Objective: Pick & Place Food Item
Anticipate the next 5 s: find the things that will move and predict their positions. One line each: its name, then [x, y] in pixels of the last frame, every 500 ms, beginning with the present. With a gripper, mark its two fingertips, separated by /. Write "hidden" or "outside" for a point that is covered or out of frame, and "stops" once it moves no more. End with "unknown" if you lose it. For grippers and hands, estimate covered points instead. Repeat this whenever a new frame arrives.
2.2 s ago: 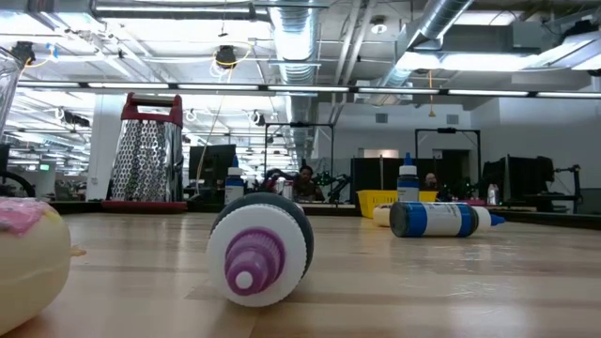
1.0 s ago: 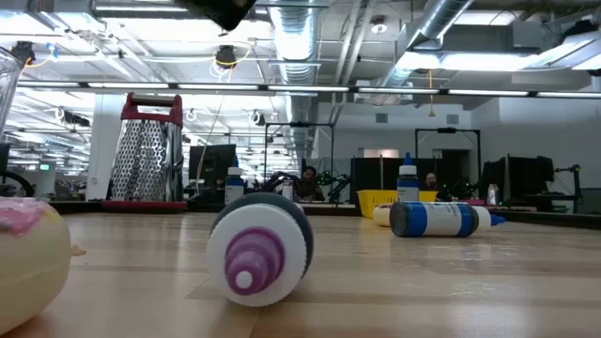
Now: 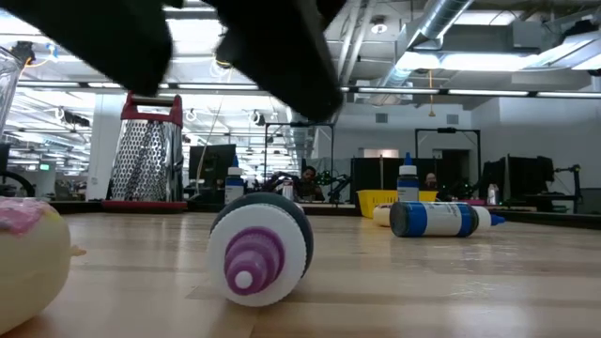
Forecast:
violet food coloring bottle: [261, 247] [252, 246] [218, 241] [234, 225] [268, 166] [290, 90] [273, 132] [279, 166] [279, 170] [279, 175] [279, 177]
robot's left gripper: [338, 170]/[205, 204] [331, 256]/outside [352, 320]/outside [344, 273]/[333, 284] [377, 106]/[375, 107] outside [298, 54]/[297, 53] [309, 89]/[309, 88] [307, 100]/[308, 98] [308, 97]/[310, 89] [281, 88]/[267, 77]

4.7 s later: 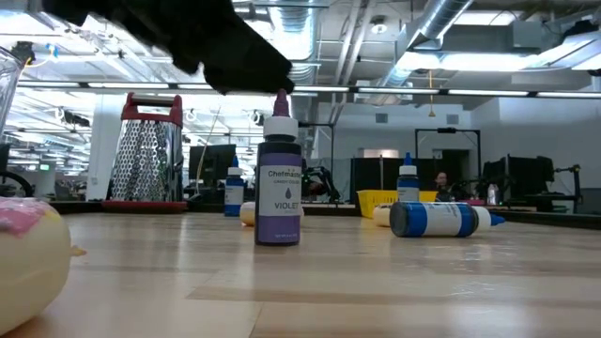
violet food coloring bottle: [279, 177] [279, 177] [279, 177] [276, 174] [262, 163] [248, 152] hidden hidden hidden hidden hidden
robot's left gripper: [295, 89]/[292, 80] [287, 102]/[272, 92] [299, 138]/[281, 135] [299, 139]/[285, 135] [300, 142]/[288, 138] [287, 142]/[280, 140] [203, 50]/[193, 39] outside outside outside outside

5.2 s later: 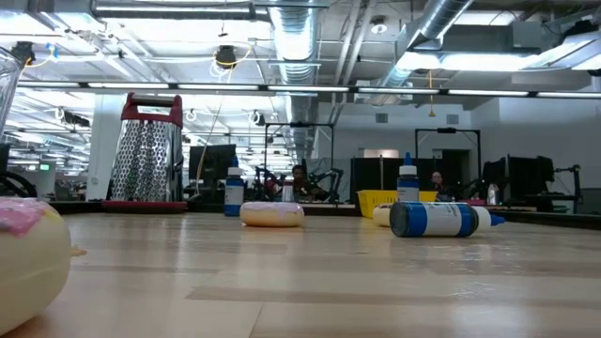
robot's left gripper: outside outside outside outside outside outside outside outside outside [304, 105]/[297, 99] [412, 94]/[416, 90]

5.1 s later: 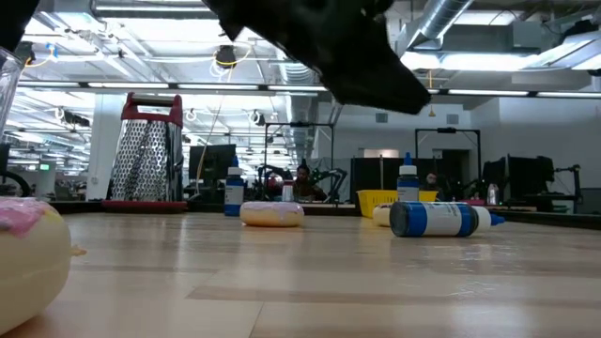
blue food coloring bottle: [442, 220] [442, 220] [442, 220] [442, 220] [442, 220] [415, 147] [398, 110] [392, 95] [401, 114] [371, 116] [329, 121]
robot's left gripper: [419, 102]/[426, 99] [386, 97]/[389, 94] outside outside outside outside outside outside outside outside [236, 1]/outside
robot's right gripper: outside outside [518, 88]/[502, 98] [516, 201]/[492, 198] [514, 243]/[492, 238] [466, 163]/[461, 164] [458, 86]/[453, 89] [461, 119]/[455, 121] [468, 123]/[460, 126] [432, 121]/[424, 124] [384, 120]/[378, 123]

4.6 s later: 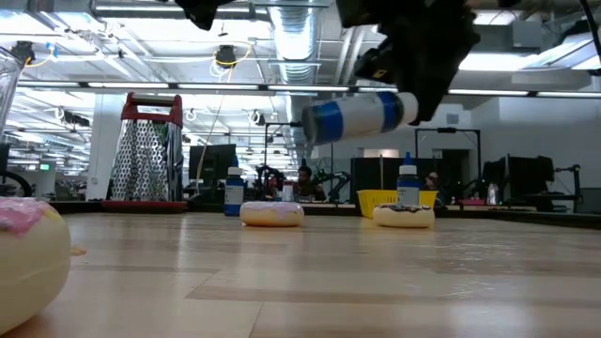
blue food coloring bottle: [363, 115] [320, 123] [319, 124] [322, 136] [348, 196] [361, 217] [367, 213] [373, 209] [374, 217] stops
robot's left gripper: outside [235, 5]/outside [235, 4]/outside [235, 4]/outside [235, 4]/outside [228, 23]/[218, 12] stops
robot's right gripper: [423, 122]/[415, 125] [378, 119]/[372, 122] [374, 120]/[368, 122] [373, 119]/[367, 121] [369, 115]/[361, 119] [402, 144]/[389, 149] [430, 208]/[417, 209] [437, 229]/[424, 229] [459, 213]/[445, 214] [469, 225]/[454, 226] [463, 238]/[449, 239]

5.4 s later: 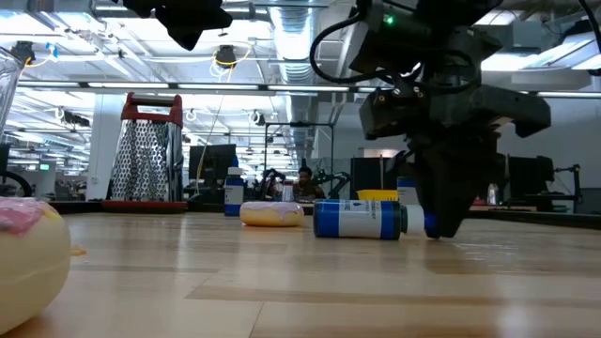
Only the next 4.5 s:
blue food coloring bottle: [375, 220] [368, 188] [332, 112] [314, 76] [312, 85] [330, 145] [347, 205] [350, 217] stops
robot's left gripper: [229, 22]/[218, 10] [229, 22]/[219, 11] [229, 22]/[218, 10] [275, 34]/[273, 29] [288, 62]/[287, 60] [288, 52]/[287, 49] [278, 59]/[275, 52] [338, 118]/[340, 112] [364, 123]/[369, 115] [386, 181]/[397, 178]
robot's right gripper: [447, 236]/[436, 237] [448, 211]/[446, 212] [391, 110]/[389, 110] [380, 98]/[379, 98] [369, 58]/[368, 59] [352, 14]/[352, 15] [409, 115]/[407, 116] [415, 137]/[411, 139] [468, 56]/[457, 77] [498, 30]/[479, 57]

